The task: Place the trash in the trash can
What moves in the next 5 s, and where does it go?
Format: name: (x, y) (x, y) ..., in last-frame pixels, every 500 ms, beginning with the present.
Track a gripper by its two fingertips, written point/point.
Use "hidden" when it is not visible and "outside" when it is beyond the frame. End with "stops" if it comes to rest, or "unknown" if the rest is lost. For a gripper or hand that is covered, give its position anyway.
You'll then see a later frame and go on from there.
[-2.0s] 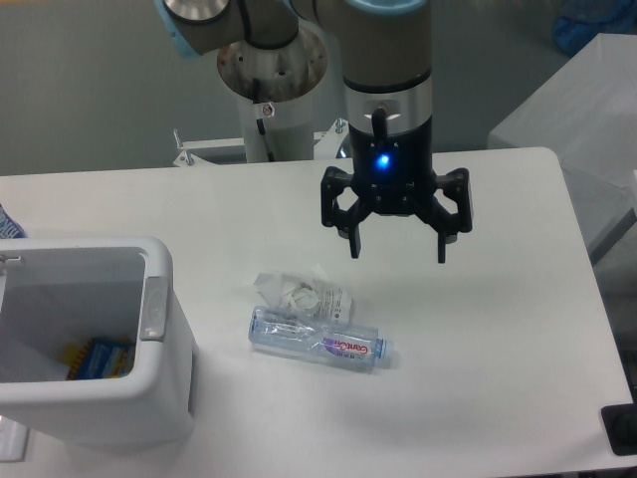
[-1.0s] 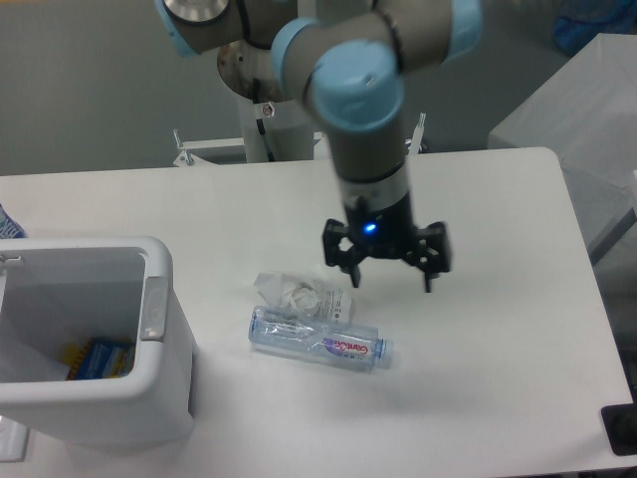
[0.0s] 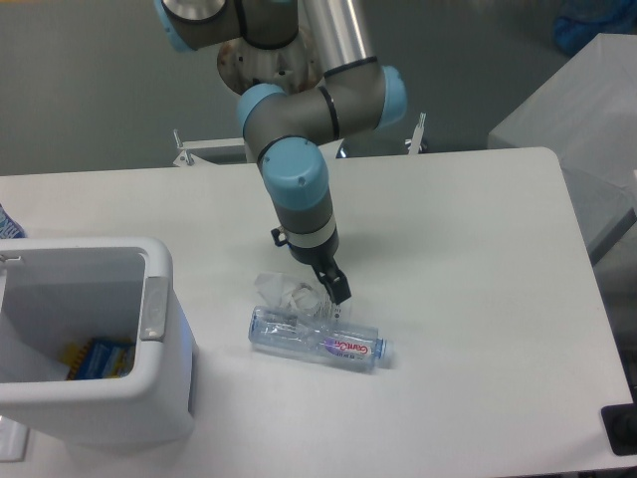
crumpled white plastic wrapper: (304, 298) (305, 299) (306, 300) (306, 299) (297, 303) (260, 314) (173, 316) (101, 315) (74, 339) (102, 351) (102, 351)
gripper: (339, 294)/(314, 256) (319, 304)/(294, 265) (310, 293)/(305, 285) (309, 287)/(308, 286) (301, 281)/(299, 279) (287, 295)/(283, 294) (148, 292)/(144, 290) (39, 288)/(33, 284) (74, 300)/(20, 264) (172, 310)/(105, 282) (351, 323)/(289, 301)

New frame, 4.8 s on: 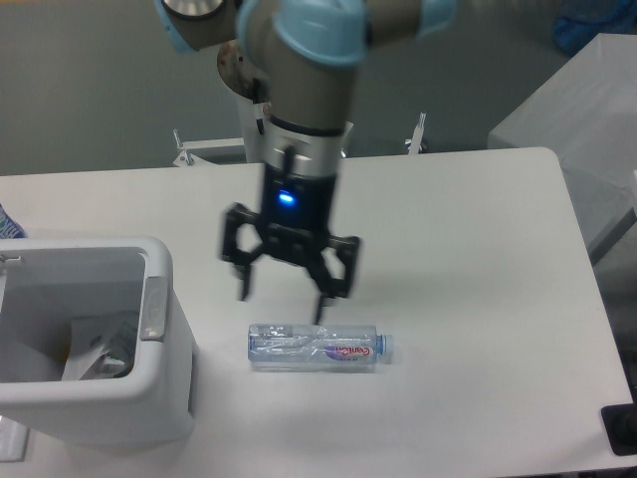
clear plastic water bottle: (318, 348) (318, 348) (318, 348) (318, 348) (318, 348) (318, 348) (318, 348) (315, 339) (323, 336) (343, 339) (363, 342)
gripper: (317, 315)/(251, 295) (375, 337)/(325, 308) (356, 326)/(314, 289) (337, 329)/(292, 298) (326, 345)/(299, 303) (299, 360)/(277, 315) (293, 364)/(272, 319) (291, 369)/(270, 325) (288, 362)/(273, 333) (296, 366)/(281, 337) (359, 365)/(327, 342)

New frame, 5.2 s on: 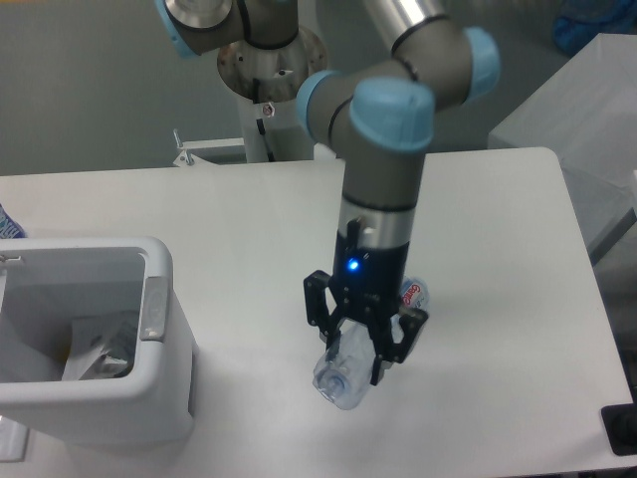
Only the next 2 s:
clear plastic water bottle: (369, 343) (325, 317) (187, 286) (78, 288) (79, 330)
gripper: (374, 376)/(332, 356) (357, 341)/(298, 326) (209, 311)/(148, 291) (36, 306)/outside outside

